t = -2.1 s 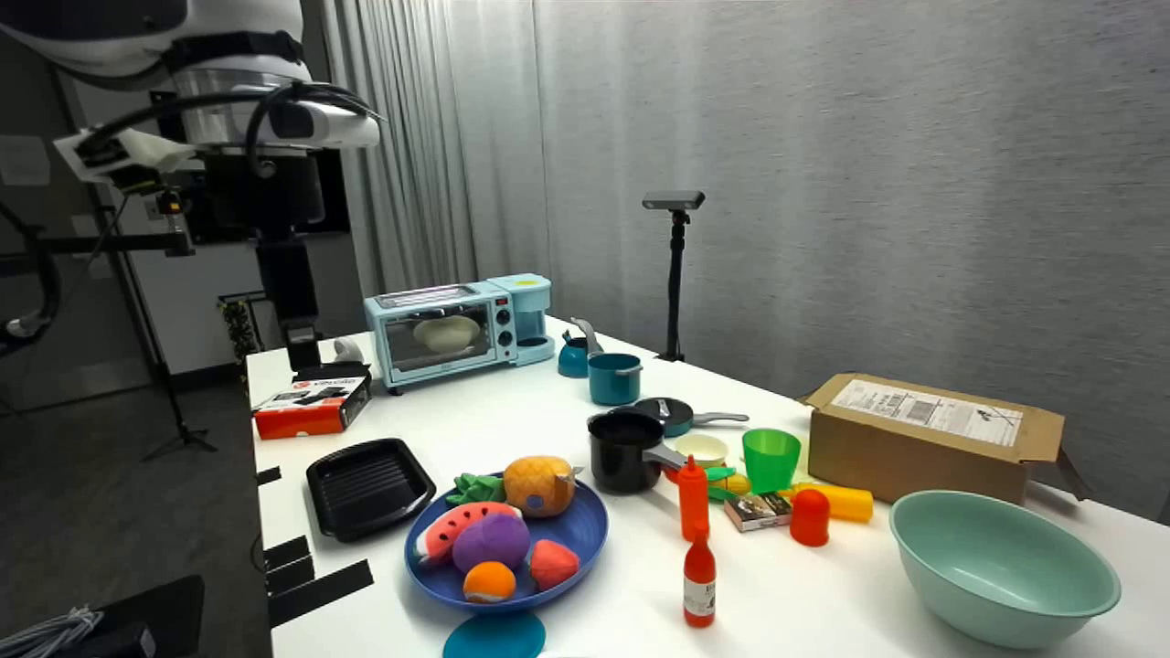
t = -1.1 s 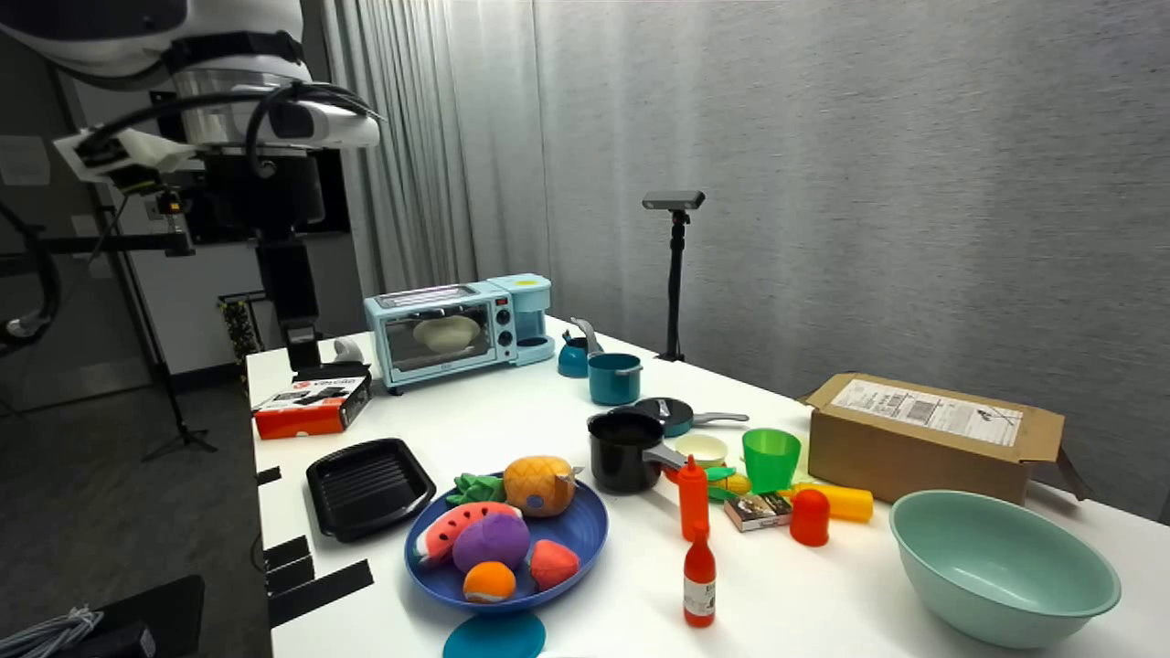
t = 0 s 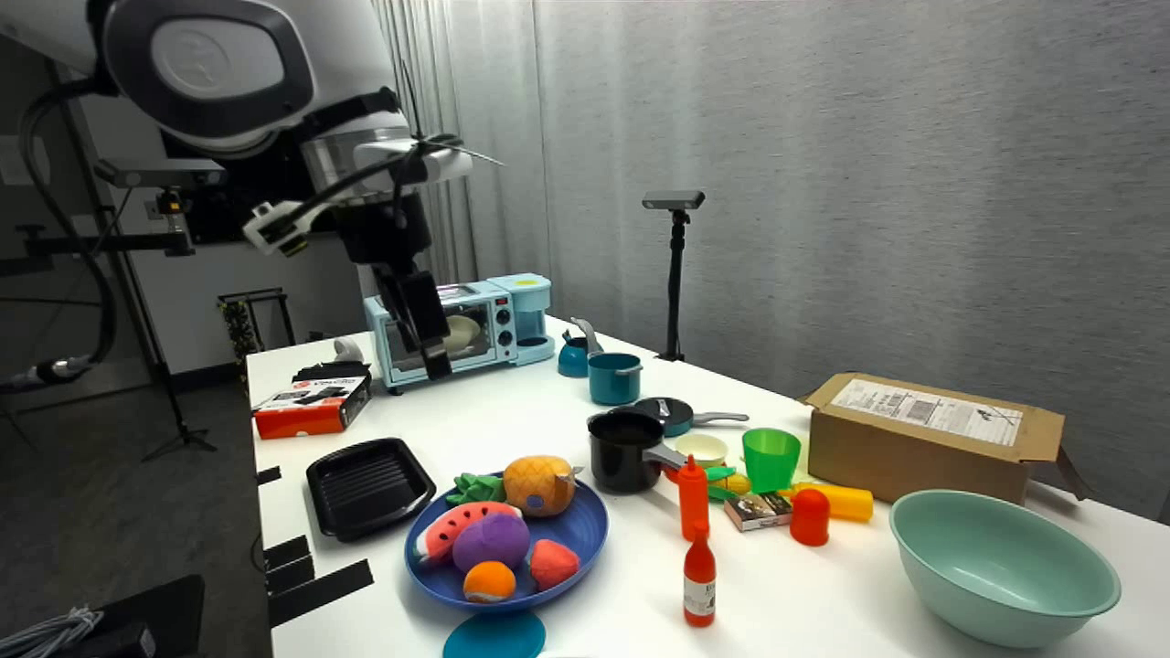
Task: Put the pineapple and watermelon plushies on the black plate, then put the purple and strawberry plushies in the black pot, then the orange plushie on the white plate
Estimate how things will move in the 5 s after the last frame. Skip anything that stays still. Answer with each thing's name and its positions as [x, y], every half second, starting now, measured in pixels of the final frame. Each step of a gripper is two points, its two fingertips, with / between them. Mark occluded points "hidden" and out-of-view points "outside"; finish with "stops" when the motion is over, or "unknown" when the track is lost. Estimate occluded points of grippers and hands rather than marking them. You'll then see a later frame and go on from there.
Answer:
pineapple plushie: [521, 486] [521, 486] [521, 486] [521, 486] [521, 486] [521, 486] [526, 489] [537, 495] [548, 492] [483, 418] [414, 435]
gripper: [442, 375]/[418, 352] [458, 387]/[433, 362] [476, 402]/[458, 373] [523, 432]/[511, 398] [528, 468]/[528, 432] [529, 487]/[528, 451] [525, 482]/[519, 447] [526, 507]/[520, 484] [536, 498]/[533, 492] [485, 420]/[482, 418] [390, 382]/[385, 380]

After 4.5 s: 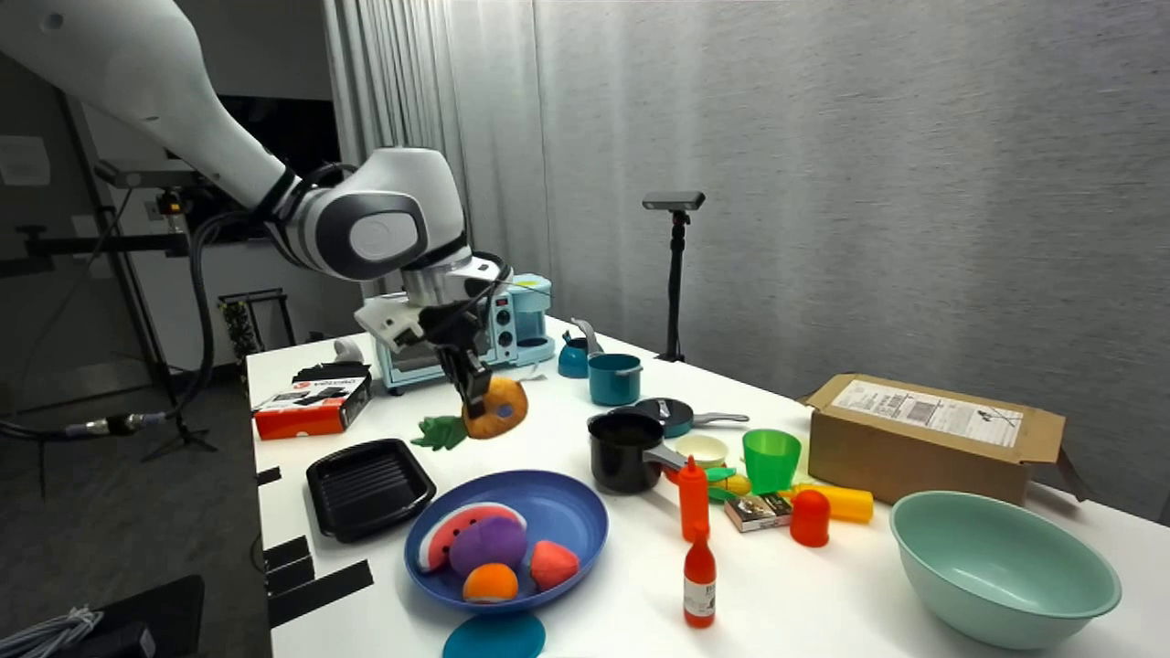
pineapple plushie: [479, 413] [409, 437] [340, 461] [352, 474] [364, 488] stops
watermelon slice plushie: [466, 534] [466, 534] [466, 534] [466, 534] [466, 534] [466, 534] [466, 534] [466, 534] [464, 534] [483, 530] [490, 526]
gripper: [479, 415]/[475, 412] [385, 384]/[380, 382] [348, 453]/[341, 452] [369, 467]/[362, 466] [387, 469]/[352, 465] [443, 439]/[395, 428] [476, 485]/[438, 462] [460, 538]/[427, 504] [457, 558]/[436, 518] [454, 568]/[453, 521] [460, 554]/[461, 528]

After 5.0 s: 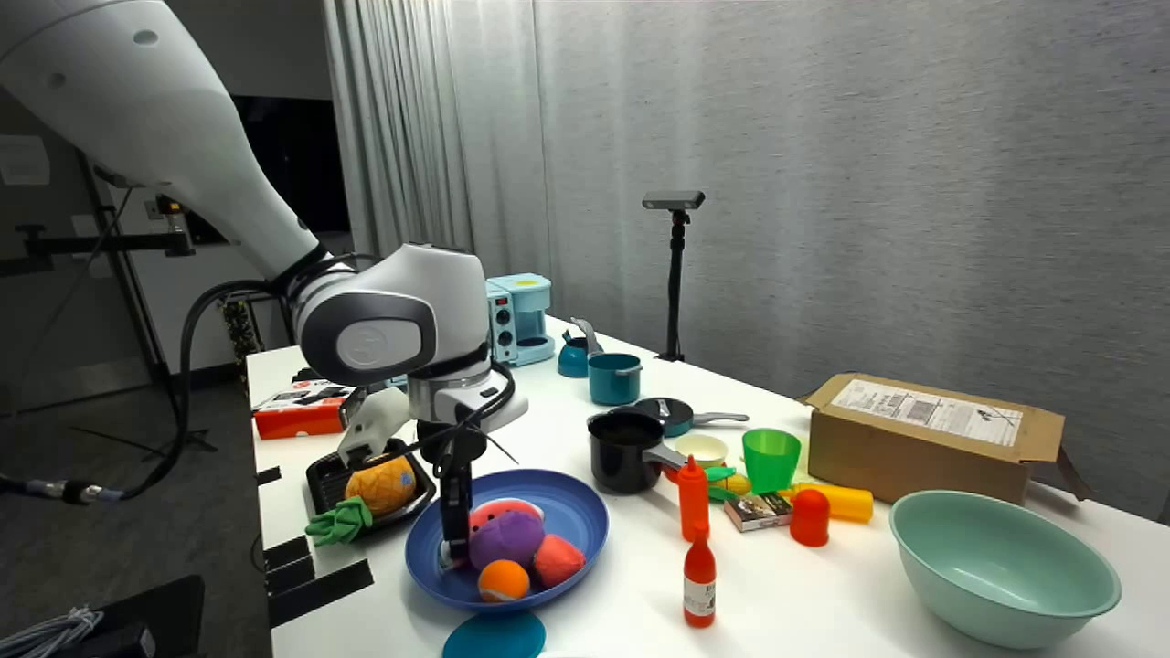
watermelon slice plushie: [490, 526] [485, 506] [458, 434] [413, 389] [383, 408] [355, 428] [357, 451] [349, 462] stops
gripper: [460, 554]/[461, 528] [461, 528]/[461, 523] [444, 443]/[442, 440] [397, 395]/[394, 393] [353, 396]/[348, 396] [353, 435]/[348, 435] [369, 441]/[345, 438] [439, 391]/[393, 384] [512, 361]/[476, 351] [518, 370]/[487, 356] [517, 371]/[487, 357]

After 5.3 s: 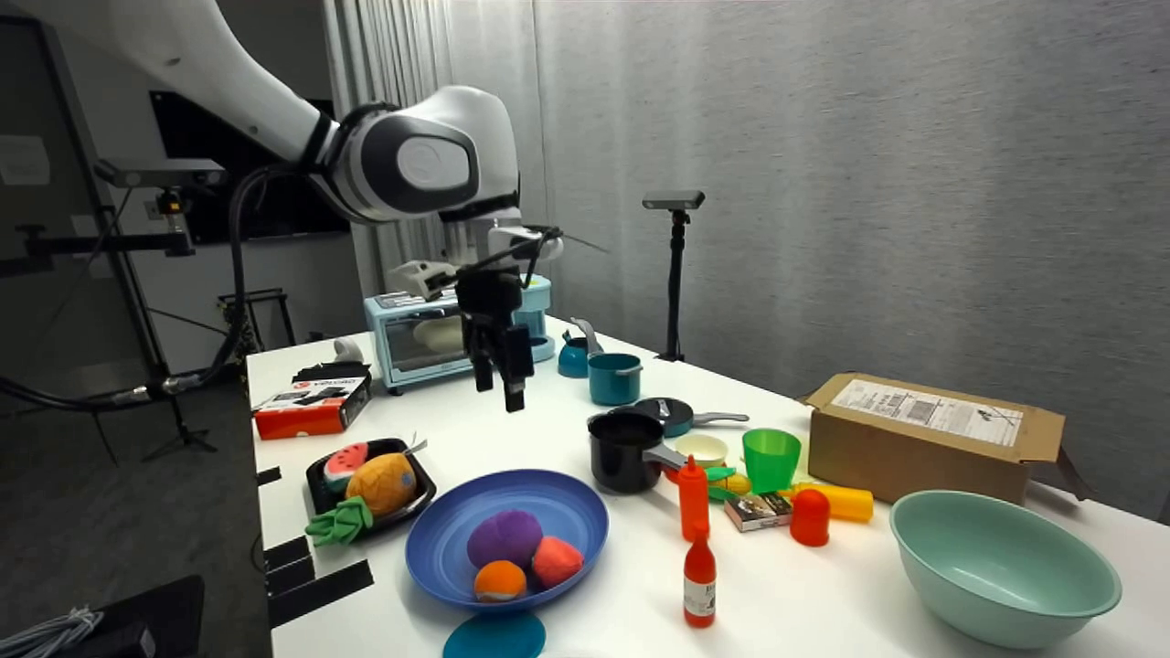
purple plushie: [505, 539] [505, 539] [507, 541] [520, 536] [548, 496] [586, 423] [614, 380] [628, 387] [637, 406] [629, 450] [629, 450]
gripper: [516, 406]/[487, 388] [524, 494]/[497, 472] [504, 570]/[475, 546] [514, 569]/[498, 560] [541, 526]/[534, 523] [585, 453]/[578, 451] [619, 400]/[612, 399] [637, 423]/[626, 421] [642, 401]/[609, 397] [635, 400]/[597, 395] [596, 396]/[560, 390]

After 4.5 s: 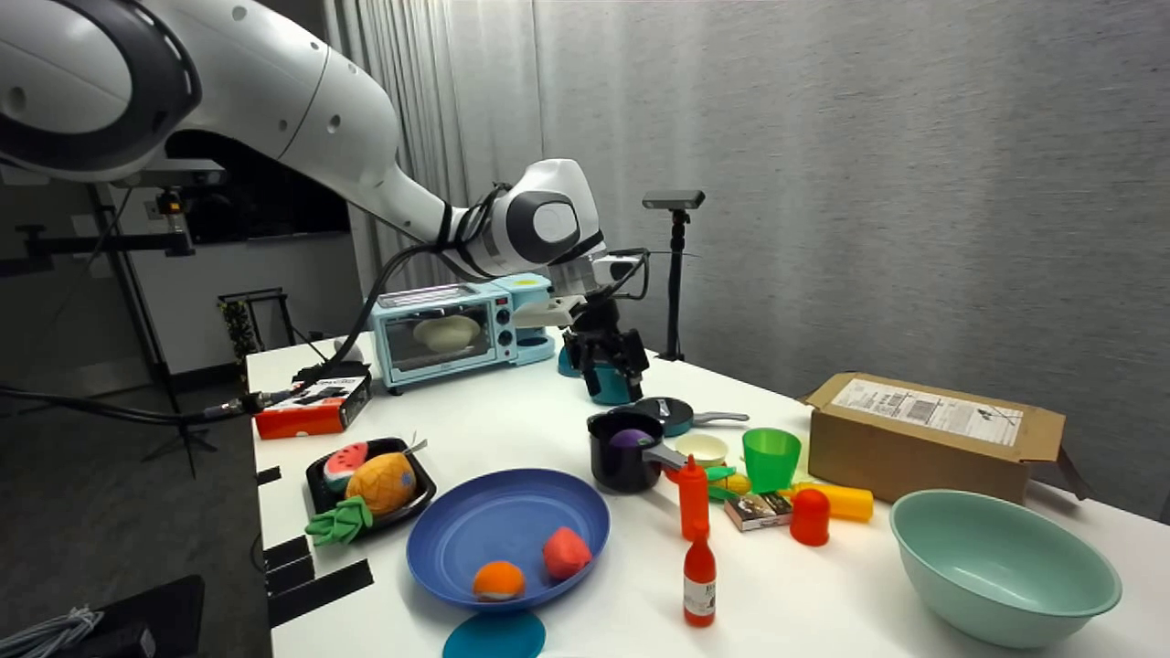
red strawberry plushie: [565, 554] [565, 554] [565, 554] [565, 554] [565, 550] [591, 467] [614, 396] [610, 408] [607, 420] stops
gripper: [636, 400]/[598, 395] [598, 396]/[561, 389] [581, 476]/[546, 458] [583, 560]/[551, 529] [582, 564]/[564, 545] [590, 509]/[585, 504] [625, 390]/[621, 388] [634, 403]/[630, 401] [625, 409]/[601, 401] [596, 409]/[561, 398] [551, 499]/[520, 476]

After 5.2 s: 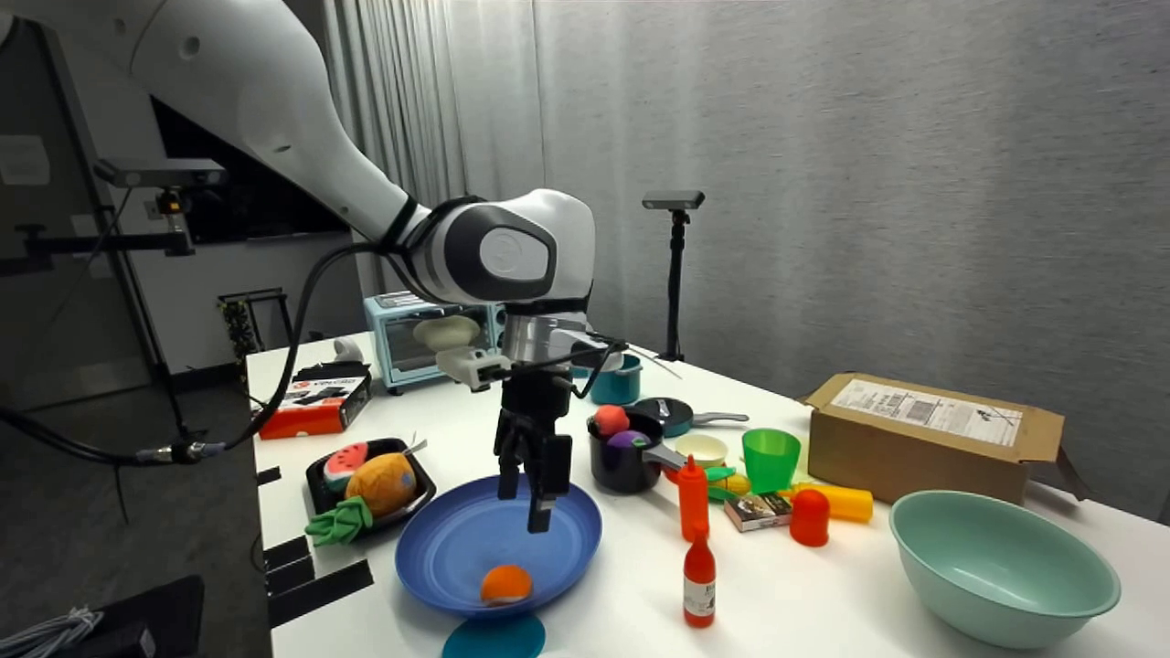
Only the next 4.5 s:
orange fruit plushie: [506, 585] [506, 585] [495, 585] [508, 564] [521, 543] [549, 584] [536, 653] hidden hidden hidden
gripper: [539, 528]/[509, 499] [503, 582]/[477, 545] [510, 588]/[486, 555] [499, 583]/[491, 571] [526, 545]/[521, 540] [555, 586]/[552, 577] outside/[539, 653] outside outside outside/[546, 656]

